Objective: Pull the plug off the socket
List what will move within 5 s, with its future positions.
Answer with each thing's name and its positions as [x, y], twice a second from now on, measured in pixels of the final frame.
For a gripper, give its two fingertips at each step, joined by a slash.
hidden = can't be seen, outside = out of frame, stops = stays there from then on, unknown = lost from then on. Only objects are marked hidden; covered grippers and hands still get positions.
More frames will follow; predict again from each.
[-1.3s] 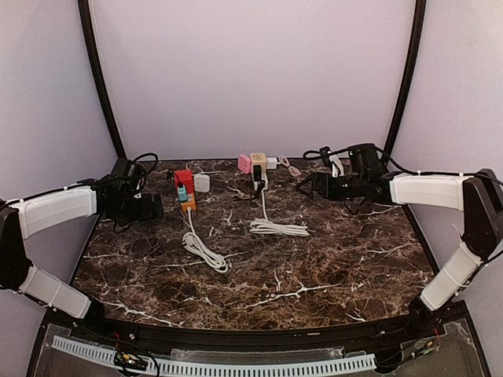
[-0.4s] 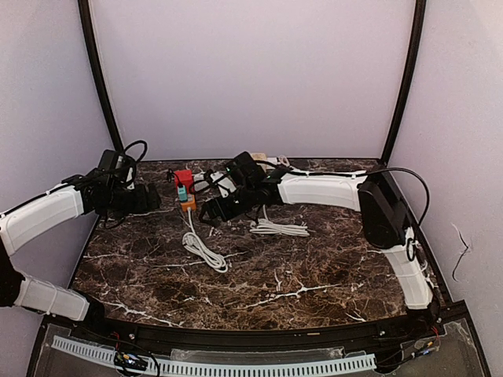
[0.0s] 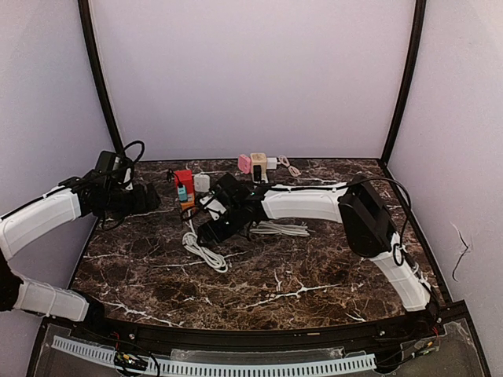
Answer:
orange power strip: [186, 198] [190, 203] [194, 208] [197, 213] [209, 223] [219, 230] [219, 230] [218, 230] [218, 230] [217, 230] [214, 228]
teal plug: [182, 193] [187, 198] [192, 203] [197, 208] [211, 219] [222, 227] stops
red cube socket: [183, 181] [186, 186] [189, 191] [192, 196] [203, 207] [211, 215] [211, 215] [211, 215] [211, 215] stops
white plug adapter: [201, 183] [204, 186] [207, 190] [211, 193] [221, 201] [229, 207] stops
coiled white power cord: [204, 251] [216, 255] [228, 259] [239, 262] [264, 271] [282, 277] stops
robot's left gripper: [132, 209]/[160, 200] [133, 210]/[160, 201] [134, 210]/[161, 201] [135, 210]/[162, 200] [135, 209]/[162, 199] [135, 207]/[162, 197] [136, 205]/[163, 195] [136, 202]/[163, 192] stops
robot's right gripper: [199, 244]/[217, 233] [196, 254]/[209, 244] [206, 260]/[213, 254] [236, 268]/[242, 263] [274, 282]/[279, 277] [278, 284]/[294, 266] [242, 254]/[258, 236] [229, 238]/[242, 222] [226, 237]/[237, 223] [224, 240]/[234, 228] [219, 239]/[230, 225]

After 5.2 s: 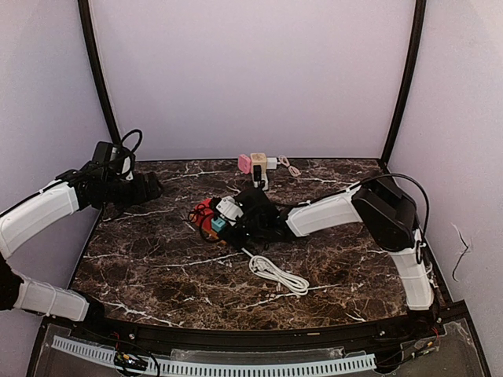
orange power strip: [213, 228] [213, 228] [212, 228] [212, 228] [215, 235] [219, 244] [214, 262] stops
teal plug: [219, 225] [219, 225] [219, 225] [218, 225] [223, 232] [229, 242] [226, 262] stops
red cube socket: [207, 214] [206, 214] [206, 214] [205, 214] [208, 221] [213, 231] [209, 251] stops
white plug adapter: [225, 206] [224, 205] [223, 204] [223, 204] [226, 211] [231, 219] [224, 236] stops
coiled white power cord: [278, 275] [278, 275] [278, 274] [277, 274] [286, 280] [297, 288] [305, 294] stops
robot's left gripper: [136, 199]/[163, 189] [136, 198]/[163, 187] [137, 198]/[163, 187] [136, 198]/[163, 187] [136, 197]/[163, 187] [137, 200]/[164, 190] [144, 217]/[169, 208] [146, 224]/[171, 215] [154, 231]/[176, 225] [174, 245]/[185, 244] [187, 252]/[194, 252]
robot's right gripper: [219, 236]/[228, 224] [220, 238]/[227, 228] [220, 240]/[231, 224] [221, 240]/[230, 227] [223, 241]/[231, 229] [232, 258]/[239, 246] [230, 277]/[235, 263] [229, 279]/[238, 257] [224, 265]/[233, 243] [223, 265]/[231, 245] [224, 270]/[230, 252]

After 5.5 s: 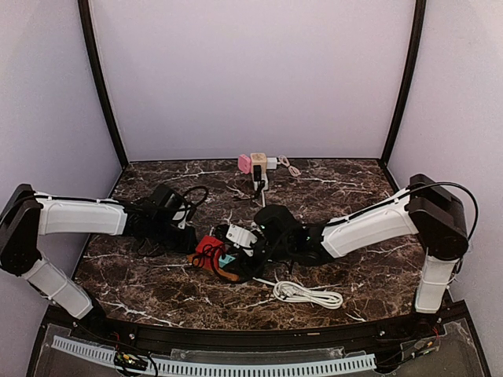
robot's left gripper: [196, 249]/[200, 249] [200, 249]/[203, 249] [202, 247]/[205, 248] [203, 247]/[206, 247] [202, 245]/[205, 245] [200, 250]/[202, 250] [185, 236]/[196, 237] [171, 239]/[190, 242] [180, 251]/[194, 253] [184, 256]/[198, 258] [187, 257]/[199, 259]

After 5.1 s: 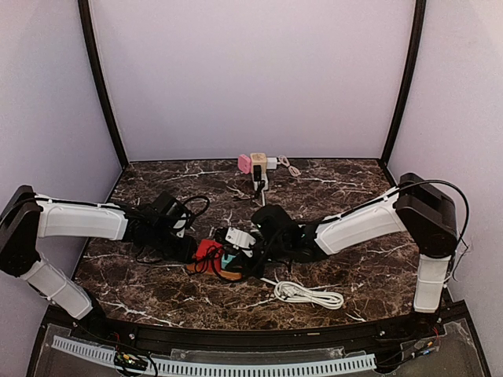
teal plug: [229, 261] [230, 258] [233, 257] [233, 239] [231, 220] [221, 201] [218, 199] [217, 202] [218, 201] [213, 194] [192, 172]
robot's left gripper: [187, 257]/[198, 259] [187, 255]/[198, 256] [188, 254]/[198, 255] [177, 251]/[193, 254] [146, 208]/[172, 210] [152, 201]/[171, 210] [180, 207]/[198, 232] [197, 193]/[218, 221] [208, 193]/[223, 211] [211, 195]/[222, 207] [187, 179]/[199, 186]
robot's right gripper: [228, 267]/[230, 260] [229, 263]/[231, 256] [231, 262]/[234, 254] [234, 252]/[237, 245] [229, 224]/[233, 218] [217, 204]/[223, 201] [215, 199]/[221, 199] [213, 204]/[218, 205] [212, 203]/[217, 204] [214, 200]/[219, 201] [236, 172]/[249, 178]

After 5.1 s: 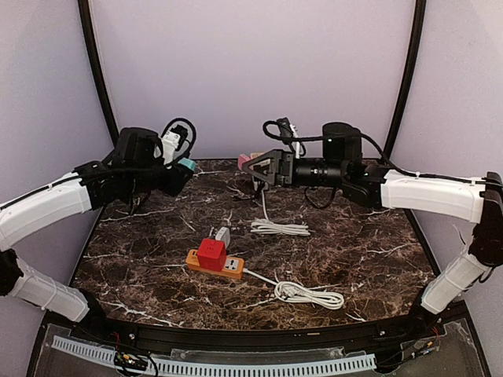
teal plug: [186, 166] hidden hidden hidden [186, 188] stops
robot's left gripper: [179, 168]/[191, 173] [176, 163]/[186, 164] [180, 186]/[190, 187] [179, 190]/[193, 191] [173, 179]/[195, 179] [171, 194]/[196, 197] [159, 235]/[173, 233] [162, 246]/[175, 243] [183, 231]/[194, 229] [189, 235]/[199, 234] [189, 241]/[198, 241]
robot's right gripper: [243, 167]/[257, 172] [258, 173]/[276, 166] [260, 181]/[277, 171] [262, 187]/[277, 174] [260, 193]/[275, 182] [255, 212]/[271, 203] [249, 233]/[260, 229] [243, 241]/[251, 239] [243, 273]/[250, 272] [249, 279]/[255, 279] [249, 278]/[254, 278]

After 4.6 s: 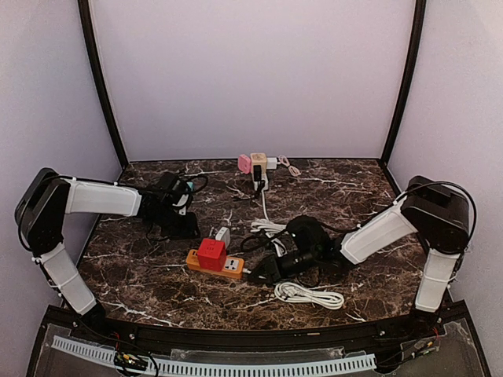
orange power strip: [215, 265] [215, 265] [223, 269] [233, 275] [247, 278] stops
red cube socket: [211, 254] [212, 254] [221, 259] [232, 263] [246, 267] stops
white plug adapter: [222, 237] [222, 237] [216, 245] [213, 255] [222, 267] stops
coiled white power cord: [309, 295] [309, 295] [305, 283] [300, 269] [298, 257] [299, 254] [299, 254] [299, 254] [298, 254] stops
robot's left gripper: [189, 236]/[199, 235] [189, 245]/[198, 244] [194, 256]/[201, 256] [212, 274]/[219, 275] [230, 282]/[238, 284] [207, 270]/[227, 276] [191, 240]/[215, 264] [204, 246]/[213, 277] [218, 244]/[223, 273] [221, 254]/[224, 273] [218, 264]/[219, 271]
robot's right gripper: [248, 279]/[253, 279] [250, 277]/[255, 276] [254, 259]/[259, 259] [253, 251]/[257, 251] [246, 245]/[250, 245] [250, 221]/[259, 221] [252, 222]/[263, 223] [248, 250]/[259, 250] [250, 261]/[260, 261] stops

